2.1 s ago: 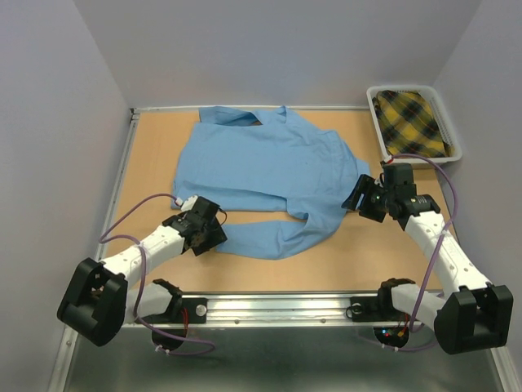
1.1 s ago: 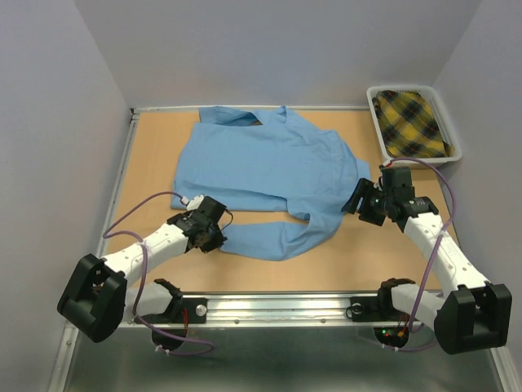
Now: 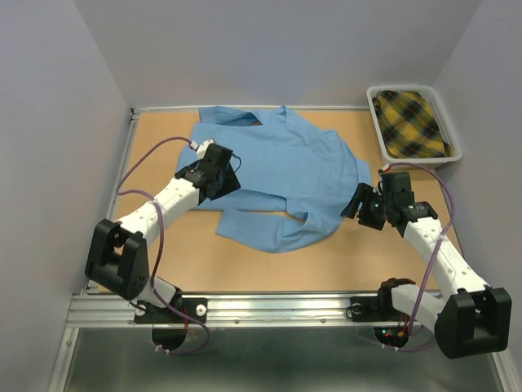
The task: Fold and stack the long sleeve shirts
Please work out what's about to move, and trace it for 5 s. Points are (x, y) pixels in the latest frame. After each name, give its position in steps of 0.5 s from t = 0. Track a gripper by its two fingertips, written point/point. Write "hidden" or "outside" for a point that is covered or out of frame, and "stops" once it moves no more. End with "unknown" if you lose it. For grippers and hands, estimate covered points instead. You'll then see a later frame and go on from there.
blue long sleeve shirt: (270, 175) (270, 175) (270, 175) (270, 174) (270, 167) (269, 166) (268, 165) (267, 164) (267, 163) stops
robot's left gripper: (222, 192)/(237, 185) (207, 229)/(226, 224) (216, 233)/(227, 231) (224, 231)/(224, 231) (248, 167)/(248, 167) (252, 158)/(252, 158) (246, 147)/(246, 147) (245, 134)/(245, 134) (251, 113)/(251, 113) (268, 95)/(268, 95) (289, 86)/(289, 86)
robot's right gripper: (342, 214)/(357, 221) (340, 215)/(356, 222) (340, 215)/(356, 222) (341, 215)/(356, 221) (342, 216)/(357, 223) (338, 204)/(352, 213) (344, 193)/(356, 203) (348, 189)/(357, 200) (353, 188)/(362, 199) (350, 177)/(360, 185) (318, 188)/(328, 193)

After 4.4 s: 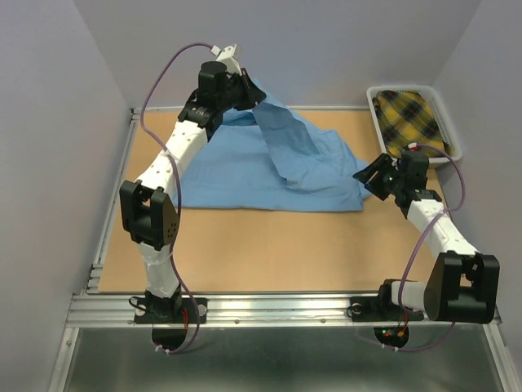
robot's left gripper: (265, 95)/(265, 95) (285, 91)/(285, 91) (300, 82)/(300, 82) (304, 91)/(304, 91) (296, 108)/(296, 108) (277, 138)/(277, 138) (242, 162)/(242, 162) (226, 183)/(226, 183) (214, 177)/(214, 177) (204, 188)/(204, 188) (196, 189)/(196, 189)
robot's right gripper: (354, 176)/(364, 185) (323, 189)/(334, 194) (302, 178)/(310, 183) (298, 171)/(306, 177) (301, 162)/(309, 168) (309, 172)/(318, 178) (324, 172)/(336, 178) (322, 176)/(332, 184) stops

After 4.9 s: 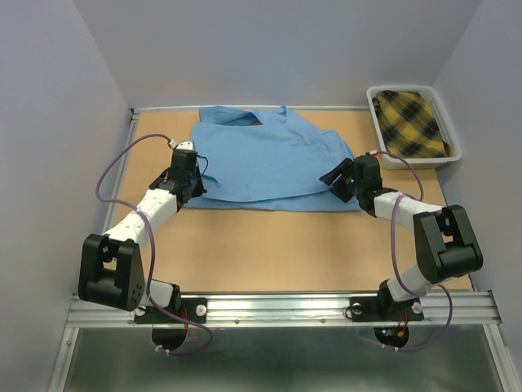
robot's left gripper: (197, 188)/(197, 188) (190, 197)/(207, 193) (183, 188)/(203, 180) (178, 191)/(193, 181) (179, 198)/(191, 187) (181, 202)/(192, 191) (180, 202)/(190, 191) (177, 203)/(187, 192) (178, 193)/(191, 180) (191, 203)/(203, 191) (178, 217)/(190, 204)
robot's right gripper: (322, 177)/(331, 187) (323, 178)/(332, 188) (331, 180)/(341, 189) (338, 183)/(346, 192) (344, 180)/(348, 186) (347, 180)/(348, 183) (348, 181)/(348, 181) (356, 183)/(357, 186) (354, 174)/(359, 183) (343, 194)/(346, 202) (352, 206)/(357, 214)

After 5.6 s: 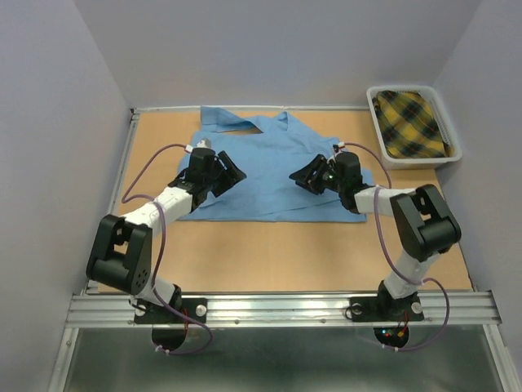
blue long sleeve shirt: (268, 171) (267, 173) (264, 176) (261, 179) (260, 184) (259, 189) (259, 195) (259, 203) (259, 208) stops
robot's left gripper: (232, 184)/(245, 175) (225, 205)/(234, 194) (219, 217)/(228, 205) (260, 172)/(272, 163) (283, 192)/(295, 185) (233, 154)/(248, 146) (221, 191)/(236, 185) (212, 221)/(227, 214) (197, 187)/(212, 179) (192, 194)/(207, 186) (191, 193)/(205, 185)
robot's right gripper: (291, 175)/(296, 181) (320, 185)/(324, 191) (344, 188)/(348, 194) (322, 177)/(327, 183) (321, 194)/(326, 200) (331, 159)/(339, 163) (334, 190)/(344, 193) (339, 213)/(349, 217) (345, 160)/(352, 162) (337, 177)/(342, 179) (338, 176)/(338, 176)

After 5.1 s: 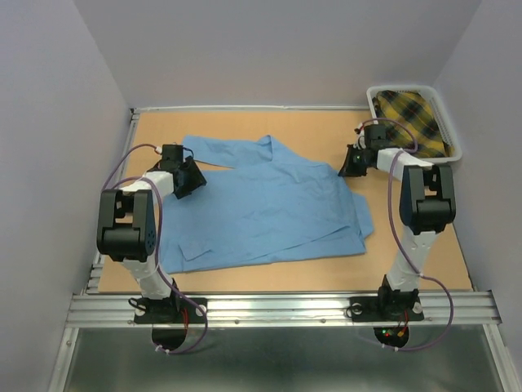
robot's left gripper: (190, 193)/(204, 184) (192, 193)/(205, 184) (179, 164)/(196, 153) (174, 157)/(190, 147) (178, 153)/(192, 144) (174, 148)/(190, 140) (153, 178)/(170, 166) (165, 173)/(181, 162) (187, 146)/(200, 136) (193, 152)/(201, 146) (203, 142)/(203, 142)
robot's right gripper: (340, 174)/(340, 174) (356, 173)/(358, 174) (336, 165)/(348, 168) (319, 171)/(331, 173) (314, 175)/(326, 177) (333, 164)/(345, 166) (339, 160)/(347, 162) (340, 160)/(349, 162) (334, 160)/(345, 160) (326, 169)/(338, 169) (309, 165)/(320, 164)

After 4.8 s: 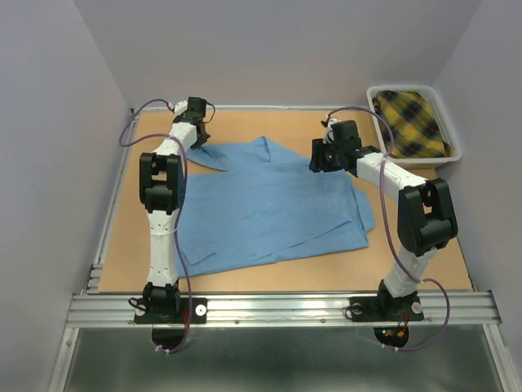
robot's left gripper: (199, 146)/(199, 146) (220, 96)/(220, 96) (257, 62)/(257, 62) (236, 110)/(236, 110) (188, 131)/(201, 127) (193, 133)/(208, 126) (162, 177)/(176, 169) (168, 178)/(183, 174) (163, 170)/(171, 162) (174, 181)/(180, 173) (172, 183)/(178, 174)
robot's right gripper: (313, 166)/(324, 165) (303, 158)/(313, 157) (306, 148)/(316, 147) (304, 153)/(315, 153) (311, 164)/(322, 163) (323, 161)/(334, 161) (334, 162)/(343, 162) (330, 165)/(338, 165) (334, 165)/(342, 165) stops

